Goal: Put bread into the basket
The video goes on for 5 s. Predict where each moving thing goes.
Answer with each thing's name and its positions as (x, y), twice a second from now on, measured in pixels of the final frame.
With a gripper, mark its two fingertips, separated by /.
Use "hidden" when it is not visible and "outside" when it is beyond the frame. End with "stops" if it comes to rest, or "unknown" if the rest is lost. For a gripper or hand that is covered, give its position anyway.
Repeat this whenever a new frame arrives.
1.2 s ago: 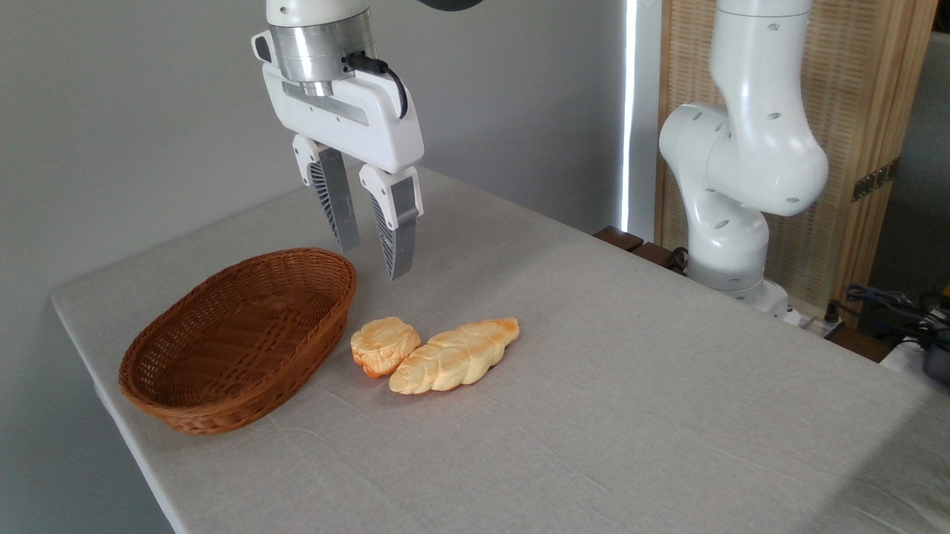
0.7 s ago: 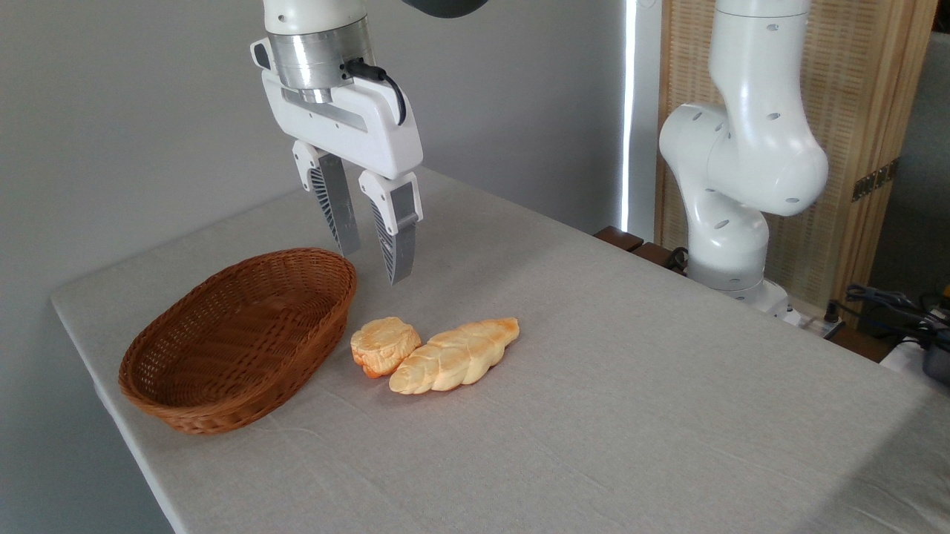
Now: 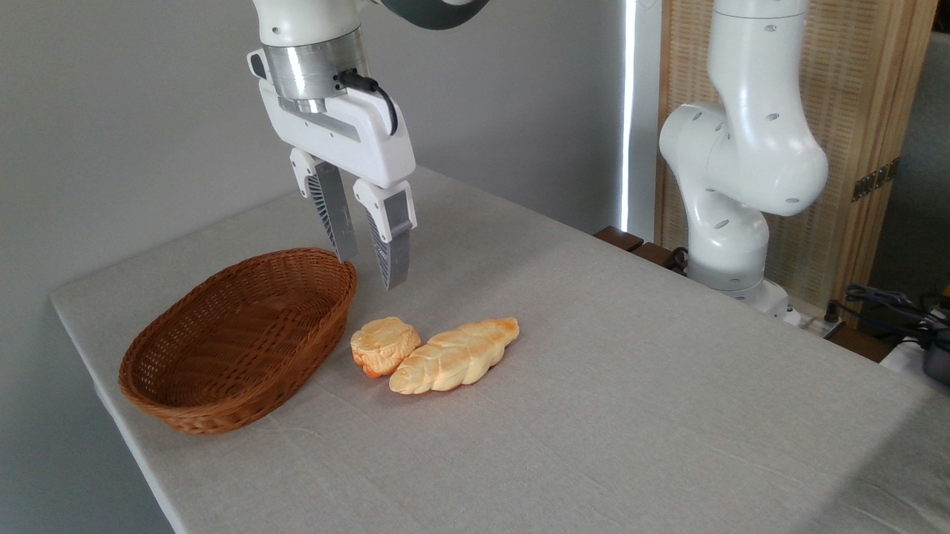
round bread roll: (384, 346) (384, 346) (384, 347) (383, 348) (383, 349) (384, 350) (365, 316) (329, 302) (285, 306) (242, 311) (237, 322)
robot gripper: (346, 263)/(392, 291) (371, 285)/(395, 320) (384, 305)/(391, 344) (397, 325)/(388, 368) (399, 332)/(389, 373) (398, 335)/(393, 364) (378, 303)/(380, 326) (337, 289)/(350, 310) (286, 292)/(311, 313) (234, 296)/(272, 315) (241, 290)/(284, 311)

